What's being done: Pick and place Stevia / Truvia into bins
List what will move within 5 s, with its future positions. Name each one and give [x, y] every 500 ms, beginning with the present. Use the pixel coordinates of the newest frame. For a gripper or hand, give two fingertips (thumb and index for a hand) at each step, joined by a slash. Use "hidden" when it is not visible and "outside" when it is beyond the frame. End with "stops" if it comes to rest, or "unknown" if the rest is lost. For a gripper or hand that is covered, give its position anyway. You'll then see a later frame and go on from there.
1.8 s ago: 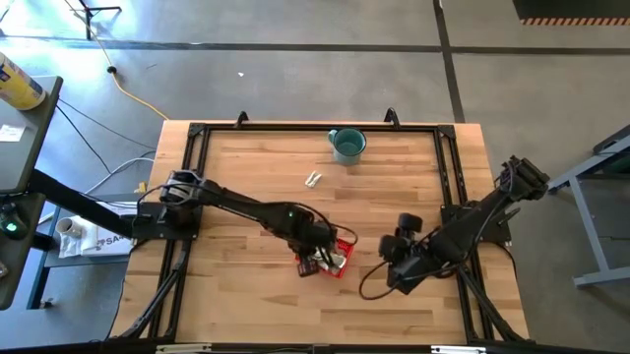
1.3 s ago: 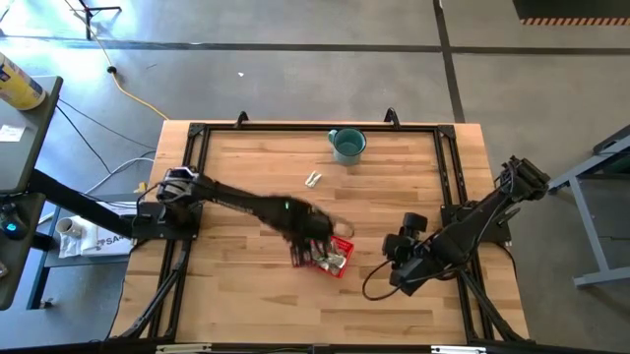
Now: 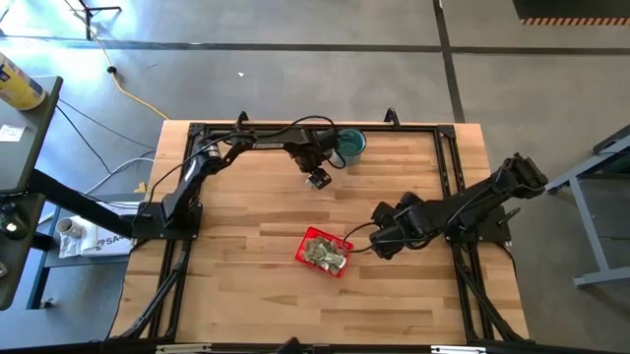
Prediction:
white sweetener packet: [313, 180] [310, 179] [311, 196] [321, 256] hidden [321, 252] stops
robot's left gripper: [309, 170]/[316, 180] [306, 173]/[308, 176] [309, 191]/[310, 192] [324, 243]/[324, 245] [320, 253]/[326, 263] [349, 247]/[351, 264] [349, 254]/[346, 268] [299, 225]/[295, 238] [254, 204]/[248, 218] [247, 201]/[243, 215] [245, 195]/[248, 207]
robot's right gripper: [384, 228]/[392, 217] [384, 228]/[392, 217] [392, 248]/[398, 237] [404, 268]/[408, 256] [405, 269]/[409, 257] [399, 258]/[403, 245] [378, 267]/[374, 258] [366, 216]/[368, 208] [385, 202]/[384, 193] [402, 197]/[398, 187] [389, 194]/[388, 185]

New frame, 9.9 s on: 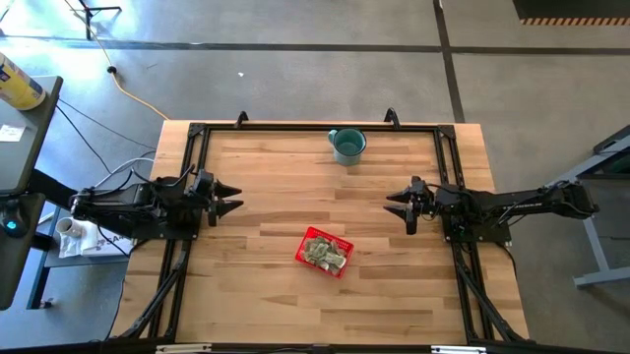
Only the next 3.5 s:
human hand: outside outside outside [0, 234]/[12, 216] [0, 285]/[3, 273] [0, 283]/[3, 270] [0, 281]/[4, 267] [0, 279]/[4, 265]

